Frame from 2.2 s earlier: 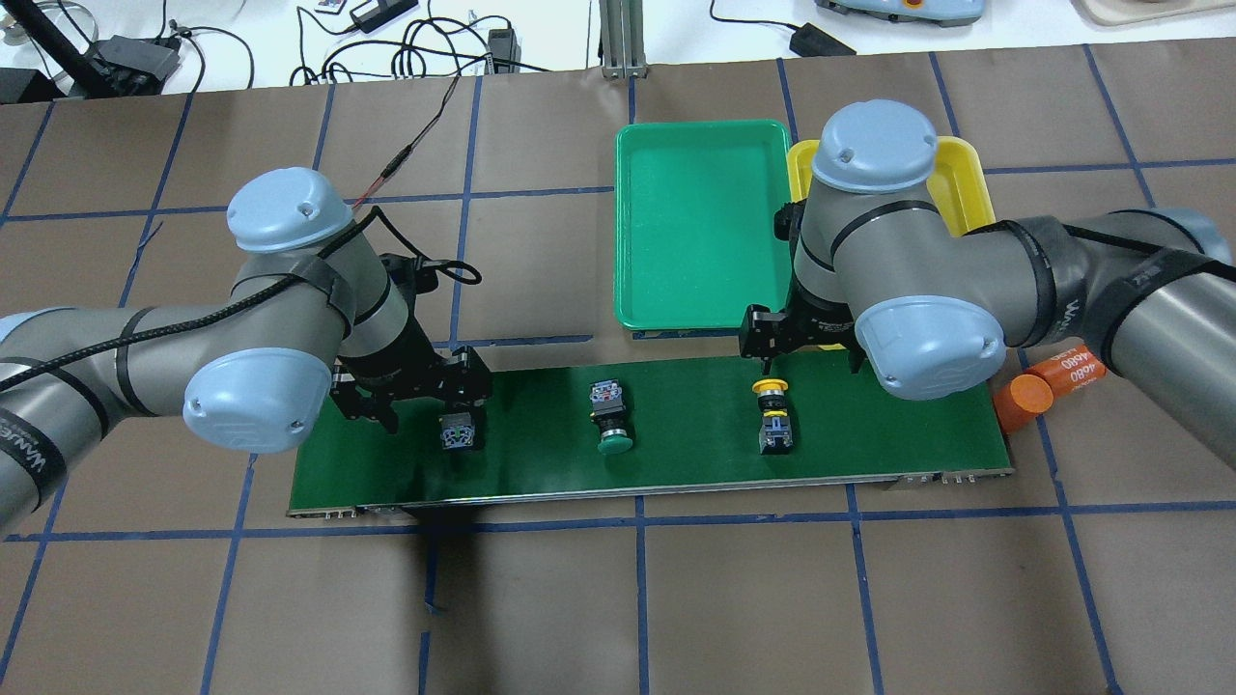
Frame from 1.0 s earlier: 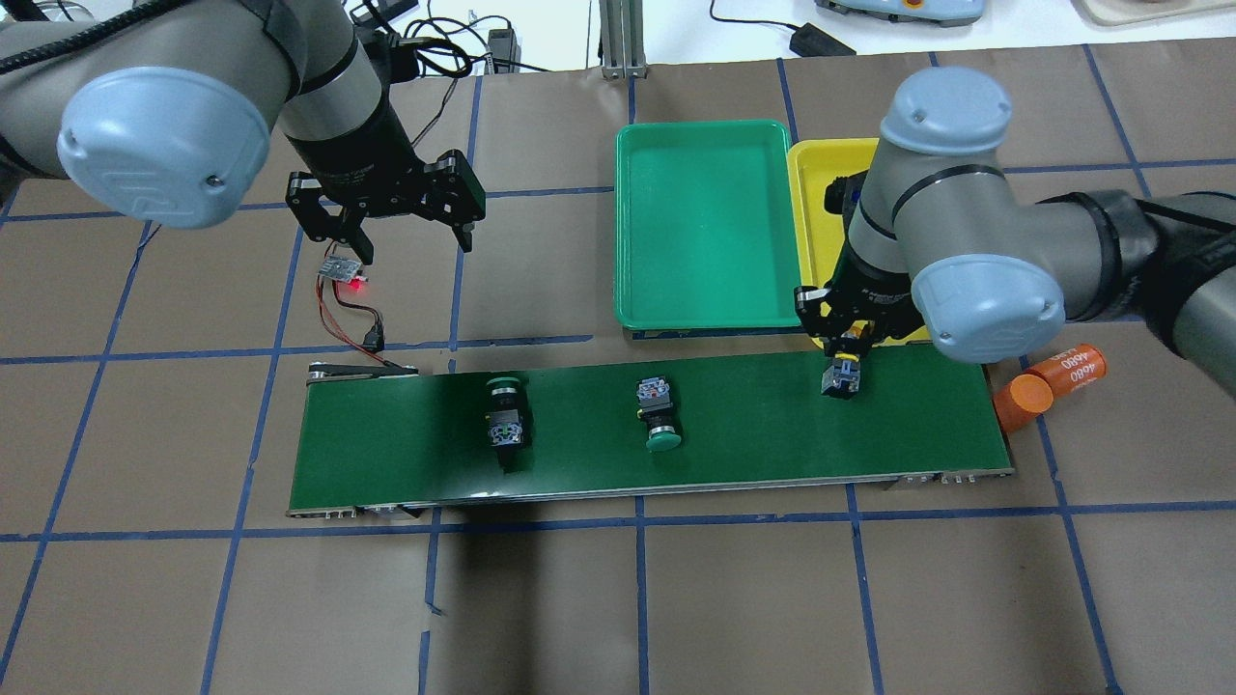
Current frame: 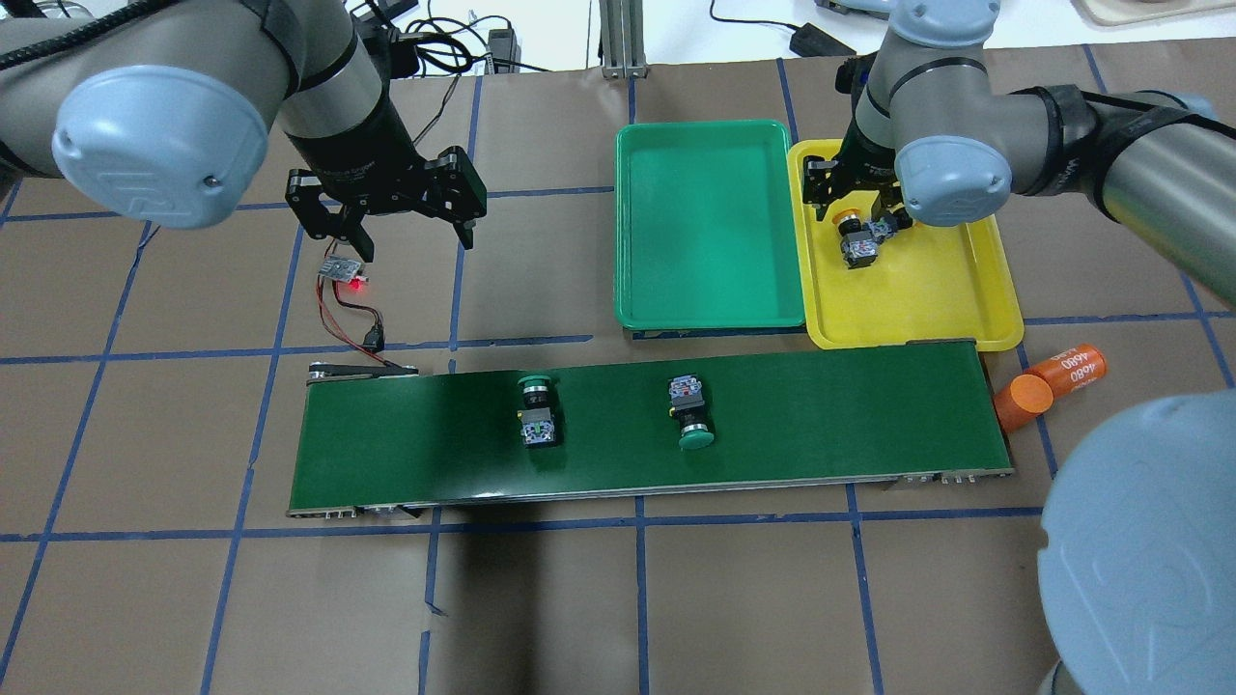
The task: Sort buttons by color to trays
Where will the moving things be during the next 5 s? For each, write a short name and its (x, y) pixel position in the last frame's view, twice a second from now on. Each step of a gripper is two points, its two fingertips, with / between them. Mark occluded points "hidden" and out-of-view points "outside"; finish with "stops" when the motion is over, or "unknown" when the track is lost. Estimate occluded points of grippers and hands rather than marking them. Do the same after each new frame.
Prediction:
green push button: (689, 411) (705, 411) (718, 409) (738, 408) (757, 407) (775, 406) (787, 379) (780, 299) (748, 217) (731, 208) (728, 219)
green push button: (537, 411) (553, 411) (565, 409) (585, 408) (603, 407) (619, 405) (633, 404) (649, 404) (666, 402) (681, 401) (696, 401)
robot's right gripper: (825, 211)/(873, 212) (834, 214)/(914, 214) (833, 295)/(919, 295) (761, 333)/(841, 330) (724, 363)/(801, 362) (736, 402)/(809, 401) (773, 391)/(806, 389) (756, 269)/(790, 269) (731, 192)/(764, 192) (697, 187)/(762, 186) (715, 288)/(790, 294)

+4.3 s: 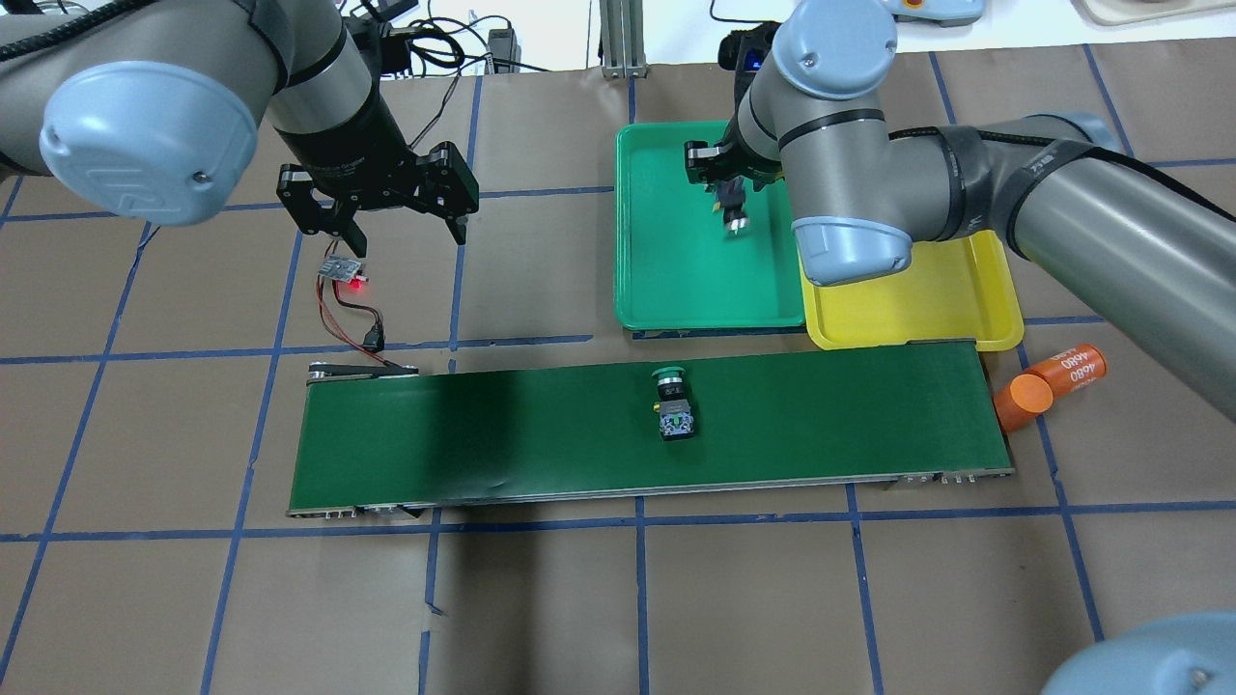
green push button: (732, 203) (729, 214) (727, 224) (724, 235) (724, 236) (724, 236) (724, 236) (724, 236) (724, 236) (705, 249) (679, 267)
green push button: (674, 402) (689, 401) (703, 400) (718, 400) (734, 400) (749, 400) (779, 401) (782, 361) (746, 225) (741, 197) (747, 207)
robot's right gripper: (714, 182)/(753, 181) (702, 222)/(775, 223) (725, 339)/(801, 349) (731, 357)/(810, 368) (712, 374)/(791, 388) (720, 400)/(797, 413) (763, 405)/(802, 408) (761, 346)/(797, 349) (732, 213)/(768, 217) (699, 159)/(733, 163) (689, 158)/(750, 167)

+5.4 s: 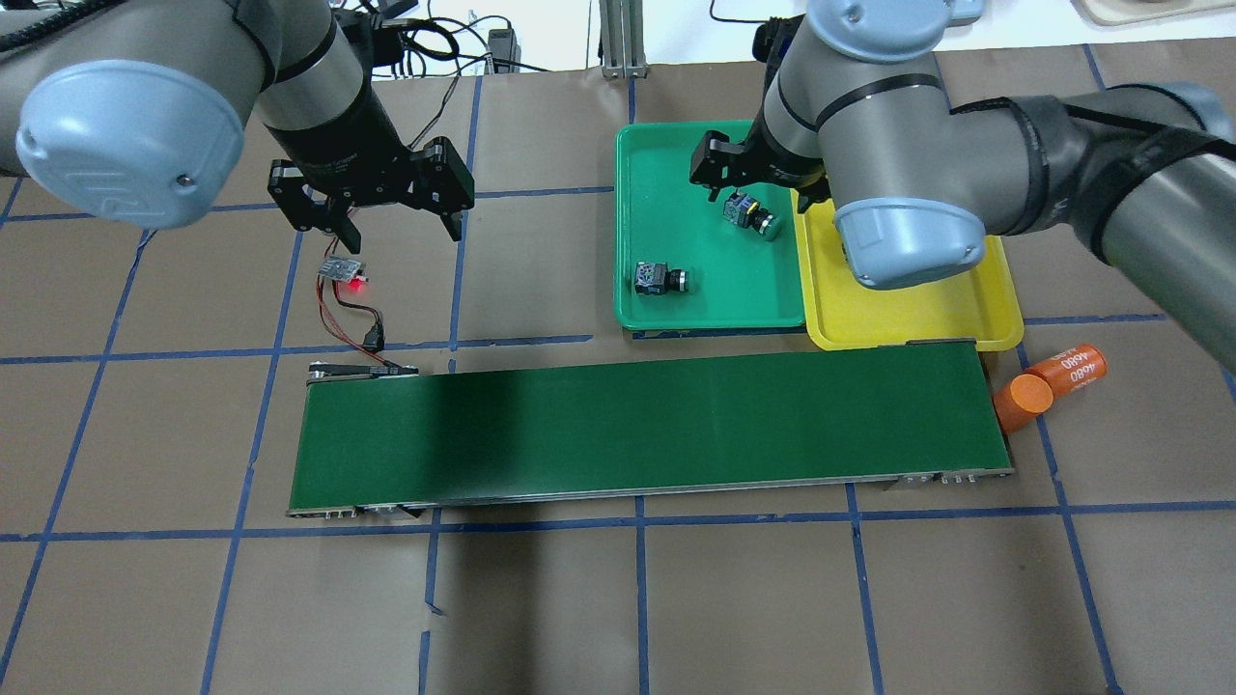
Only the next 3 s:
robot's right gripper: (717, 191)/(798, 202) (804, 279)/(898, 289) (881, 313)/(986, 318) (900, 305)/(1009, 310) (896, 315)/(1004, 318) stops

